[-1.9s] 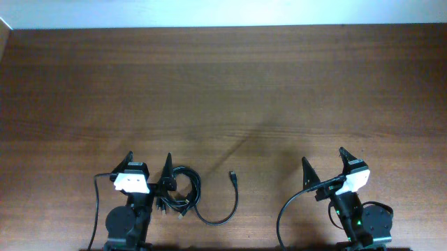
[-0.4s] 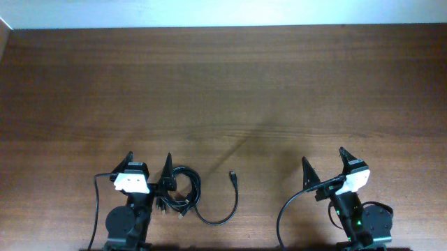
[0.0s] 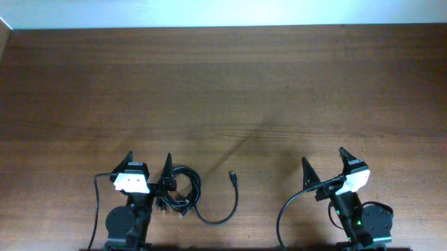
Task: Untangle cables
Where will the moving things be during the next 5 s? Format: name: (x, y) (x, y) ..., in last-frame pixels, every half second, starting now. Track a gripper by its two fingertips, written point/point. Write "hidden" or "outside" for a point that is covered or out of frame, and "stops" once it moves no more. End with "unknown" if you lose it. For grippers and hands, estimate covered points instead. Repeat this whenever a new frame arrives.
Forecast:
black coiled cable bundle: (190, 195) (190, 195) (190, 195) (190, 195) (190, 195) (190, 195) (190, 195) (190, 195) (190, 195) (190, 195) (190, 182)
robot's left gripper: (133, 152)/(169, 154) (133, 152)/(169, 154) (136, 153)/(171, 155) (138, 157)/(174, 163) (151, 156)/(186, 168) (158, 169)/(189, 177) (156, 169)/(186, 176) (146, 166)/(178, 174) (149, 177)/(179, 186) (153, 171)/(180, 182) (165, 167)/(172, 170)

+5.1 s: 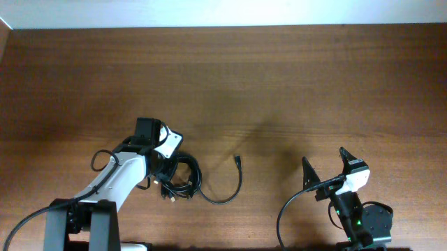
black coiled cable bundle: (190, 178) (200, 178) (207, 179) (214, 179) (218, 178) (220, 174) (221, 169) (225, 172) (219, 167) stops
robot's left gripper: (167, 167)/(171, 169) (185, 166)/(186, 167) (195, 144)/(195, 145) (208, 157)/(209, 158) (224, 158)/(224, 159) (222, 144)/(222, 145) (222, 146)/(222, 147) (227, 149)/(227, 150) (221, 144)/(221, 145) (224, 146)/(224, 147) (220, 145)/(221, 146)
robot's right gripper: (305, 158)/(338, 149) (305, 158)/(338, 149) (305, 157)/(339, 148) (287, 171)/(312, 158) (266, 161)/(275, 146) (259, 169)/(266, 154) (240, 164)/(251, 155) (240, 161)/(251, 155) (234, 161)/(244, 152) (234, 161)/(239, 155) (235, 158)/(235, 158)

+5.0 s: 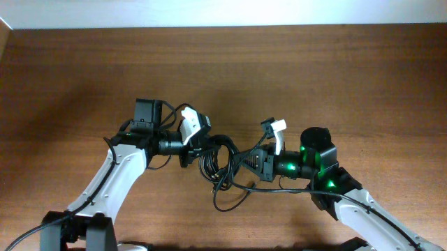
robot's left gripper: (220, 145)/(221, 146) (220, 145)/(220, 146) (223, 146)/(223, 147) (212, 145)/(212, 146) (214, 146)/(214, 147) (222, 151)/(222, 152) (222, 151)/(222, 153) (217, 148)/(217, 149) (217, 148)/(217, 149) (217, 148)/(217, 149) (210, 143)/(210, 144)
robot's right gripper: (235, 158)/(235, 158) (241, 157)/(241, 157) (231, 156)/(238, 150) (240, 153)/(244, 149) (227, 160)/(232, 154) (225, 159)/(232, 157) (249, 154)/(258, 156) (262, 157)/(270, 159) (243, 161)/(249, 158) (230, 171)/(235, 163) (229, 170)/(235, 162)

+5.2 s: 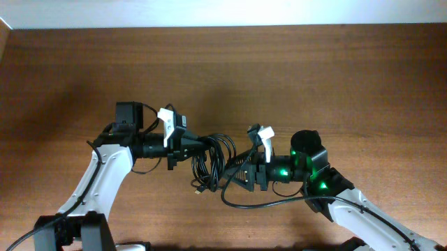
black coiled cable bundle: (213, 162) (222, 165) (224, 165) (221, 161) (221, 160) (226, 161) (232, 163) (232, 162) (239, 164) (252, 163) (254, 161)
robot's left gripper: (210, 144)/(210, 145) (220, 149)/(220, 150) (220, 150)/(220, 151) (220, 149)/(220, 150) (210, 140)/(210, 141) (213, 141)/(213, 142) (226, 147)/(226, 148) (227, 143)/(227, 144) (229, 146)/(229, 147) (249, 146)/(249, 147) (249, 155)/(248, 155)
robot's right gripper: (223, 174)/(228, 164) (222, 167)/(233, 163) (246, 164)/(262, 167) (242, 161)/(253, 160) (237, 169)/(244, 162) (247, 153)/(253, 148) (254, 153)/(260, 147) (253, 155)/(258, 148) (253, 157)/(258, 149) (258, 154)/(268, 150) (274, 149)/(290, 152)

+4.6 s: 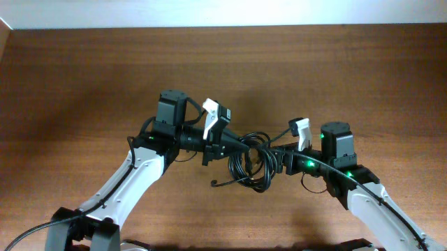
black coiled cable bundle: (253, 162) (254, 161) (242, 155) (235, 155) (238, 161) (240, 159) (241, 151) stops
robot's left gripper: (249, 147)/(249, 148) (249, 152)/(249, 153) (227, 147)/(228, 147) (220, 145)/(221, 146) (233, 153)/(234, 154) (229, 146)/(237, 160) (212, 140)/(222, 151) (221, 146)/(226, 152) (223, 149)/(224, 149) (217, 148)/(218, 149) (222, 151)/(223, 152)
robot's right gripper: (260, 153)/(272, 151) (274, 149)/(291, 153) (277, 151)/(286, 150) (261, 158)/(268, 151) (237, 171)/(249, 161) (239, 164)/(240, 164) (237, 150)/(237, 150) (237, 146)/(237, 146) (239, 149)/(240, 148) (238, 154)/(249, 151) (258, 161)/(271, 156)

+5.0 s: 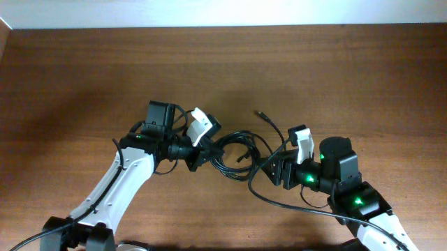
black coiled cable bundle: (240, 152) (239, 154) (238, 157) (237, 159) (230, 154) (225, 148) (231, 153) (232, 154) (232, 154) (230, 149) (226, 146)
robot's left gripper: (222, 151)/(223, 152) (230, 155)/(231, 156) (231, 155)/(231, 156) (222, 148)/(223, 149) (202, 140)/(203, 141) (215, 146)/(216, 146) (211, 142)/(211, 143) (214, 144)/(214, 144) (215, 144)/(216, 144) (208, 140)/(209, 141) (216, 142)/(216, 142)
robot's right gripper: (258, 161)/(271, 156) (254, 161)/(266, 154) (243, 161)/(243, 161) (241, 158)/(241, 158) (235, 169)/(239, 163) (241, 162)/(251, 155) (243, 162)/(255, 157) (240, 159)/(252, 153) (240, 156)/(246, 152) (239, 158)/(247, 153) (239, 169)/(247, 165)

